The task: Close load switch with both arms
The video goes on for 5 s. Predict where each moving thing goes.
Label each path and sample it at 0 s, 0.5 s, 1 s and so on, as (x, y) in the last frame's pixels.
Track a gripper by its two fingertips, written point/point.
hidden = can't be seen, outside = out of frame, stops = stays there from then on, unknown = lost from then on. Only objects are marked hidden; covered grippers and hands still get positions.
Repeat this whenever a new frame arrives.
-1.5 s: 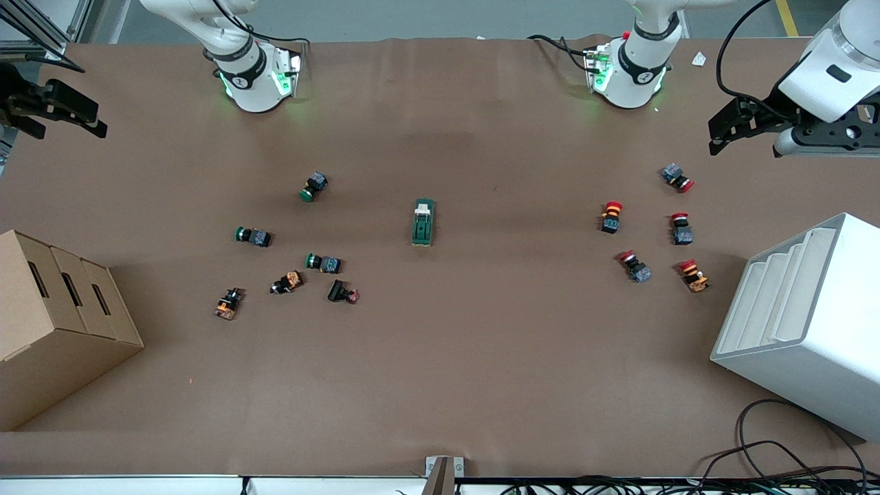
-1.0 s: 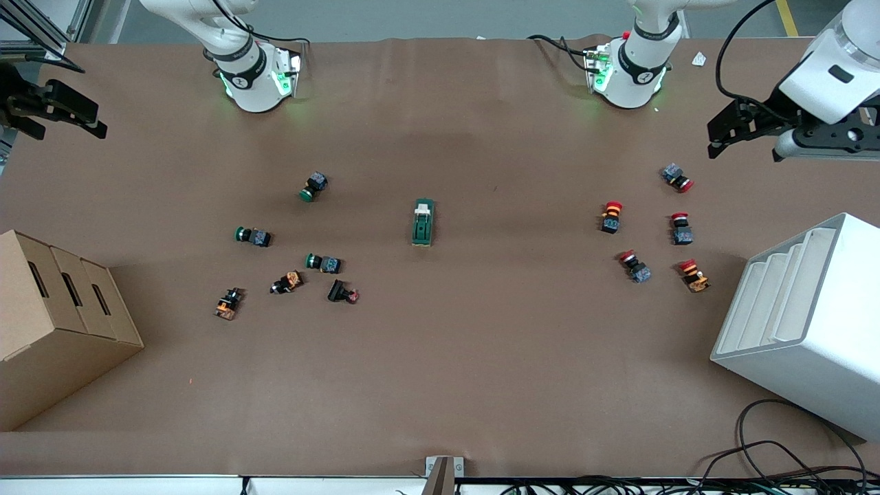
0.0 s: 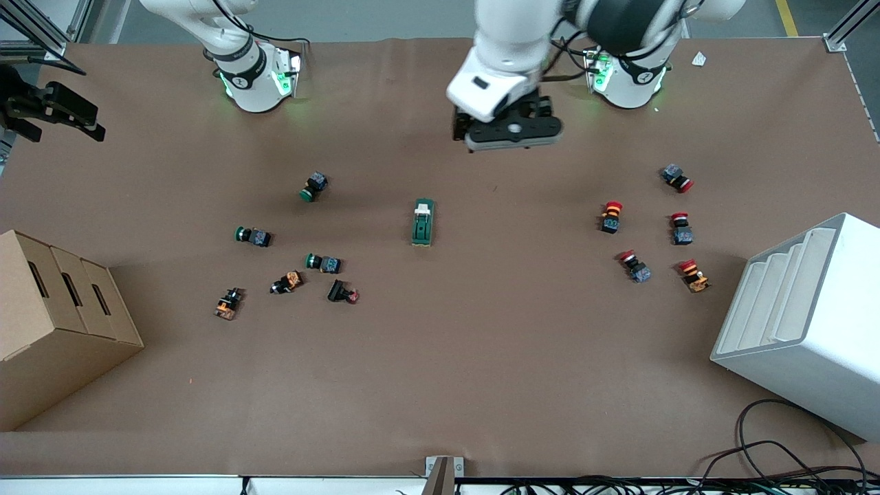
robot's left gripper: (472, 148)/(524, 144) (420, 157)/(462, 143) (404, 164)/(439, 149) (408, 177)/(441, 168) (412, 194)/(444, 191) (408, 200)/(441, 201) (410, 204)/(442, 206) stops
robot's right gripper: (42, 137)/(101, 136) (44, 137)/(103, 136) (44, 137)/(103, 136) (44, 137)/(103, 136) (37, 135)/(97, 134) (51, 153)/(109, 152) (119, 179)/(165, 187) (231, 187)/(270, 202) (317, 186)/(350, 204) (368, 191)/(397, 207) (398, 199)/(424, 213)

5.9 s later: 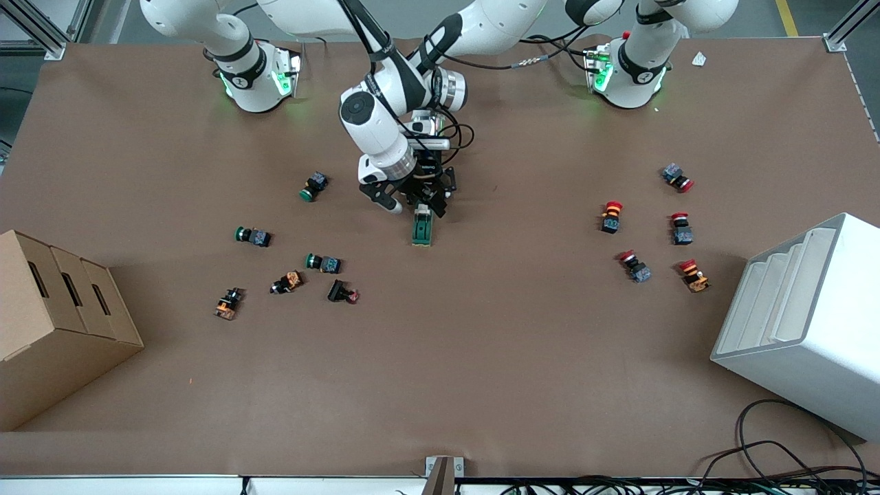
white load switch lever: (422, 210) (422, 211) (421, 213) (420, 218) (419, 225) (418, 230) (419, 235) stops
robot's left gripper: (409, 208)/(442, 209) (409, 208)/(442, 209) (409, 209)/(442, 209) (409, 209)/(442, 209) (410, 209)/(443, 210) (410, 209)/(443, 210) (410, 210)/(443, 210) (410, 210)/(443, 210) (410, 210)/(443, 210) (406, 213)/(439, 211) (389, 217)/(424, 211)
robot's right gripper: (417, 200)/(441, 215) (420, 203)/(443, 217) (423, 206)/(446, 221) (424, 215)/(446, 230) (424, 222)/(446, 240) (423, 226)/(445, 245) (421, 233)/(443, 252) (423, 239)/(445, 258) (400, 251)/(426, 270) (288, 262)/(325, 273) (147, 237)/(193, 242)

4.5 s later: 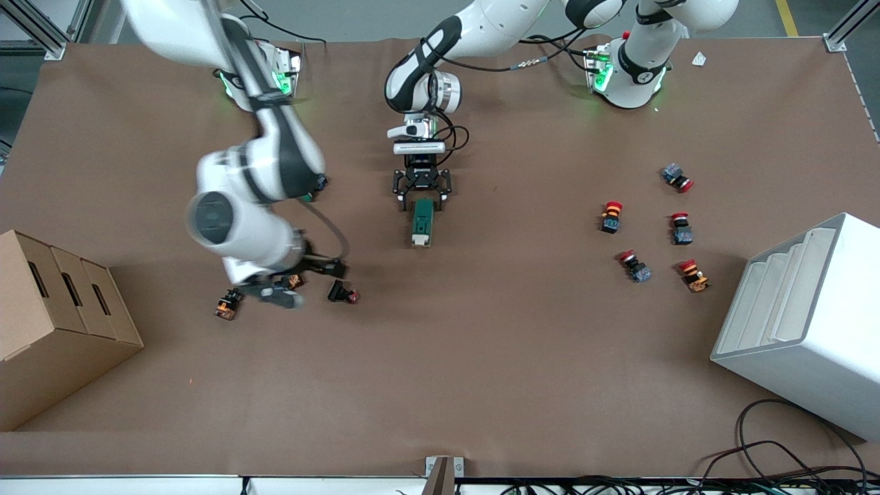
robot's left gripper: (406, 212)/(440, 211) (390, 216)/(425, 210) (386, 215)/(422, 209) (385, 207)/(425, 200) (422, 194)/(468, 186) (510, 204)/(566, 197) (584, 222)/(641, 206) (687, 216)/(749, 209) (748, 178)/(810, 176) (750, 159)/(811, 156) (727, 155)/(789, 155)
robot's right gripper: (304, 262)/(340, 274) (156, 239)/(201, 244) (109, 217)/(158, 222) (88, 200)/(140, 206) (75, 195)/(128, 201) (56, 192)/(111, 198) (50, 173)/(106, 179) (53, 164)/(109, 170) (48, 152)/(105, 158) (46, 141)/(104, 147) (43, 133)/(101, 138)

